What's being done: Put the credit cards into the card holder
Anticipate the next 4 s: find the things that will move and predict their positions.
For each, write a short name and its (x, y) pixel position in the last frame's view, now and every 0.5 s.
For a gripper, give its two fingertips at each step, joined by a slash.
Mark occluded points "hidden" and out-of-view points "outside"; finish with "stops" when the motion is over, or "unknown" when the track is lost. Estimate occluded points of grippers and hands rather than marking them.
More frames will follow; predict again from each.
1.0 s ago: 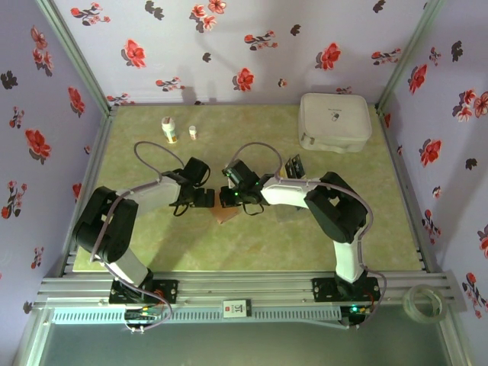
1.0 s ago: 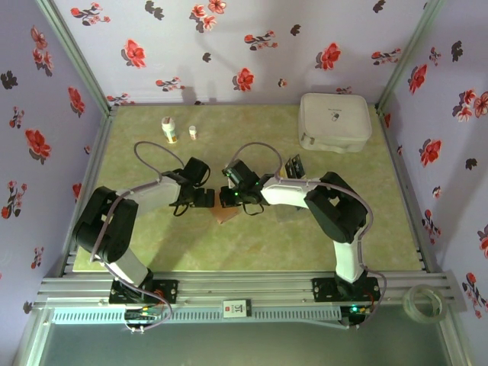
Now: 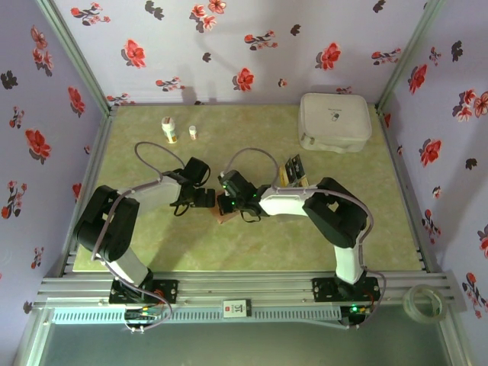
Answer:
robot's left gripper: (182, 201)/(208, 201) (182, 201)/(208, 201) (181, 201)/(207, 200) (171, 189)/(197, 184) (166, 174)/(193, 169) (146, 142)/(175, 139) (124, 167)/(152, 161) (129, 172)/(156, 167) (133, 173)/(159, 170)
robot's right gripper: (222, 204)/(222, 204) (222, 203)/(222, 203) (219, 204)/(227, 202) (220, 209)/(231, 206) (249, 166)/(269, 166) (327, 149)/(354, 161) (346, 167)/(371, 179) (338, 166)/(364, 175) (333, 165)/(358, 171)

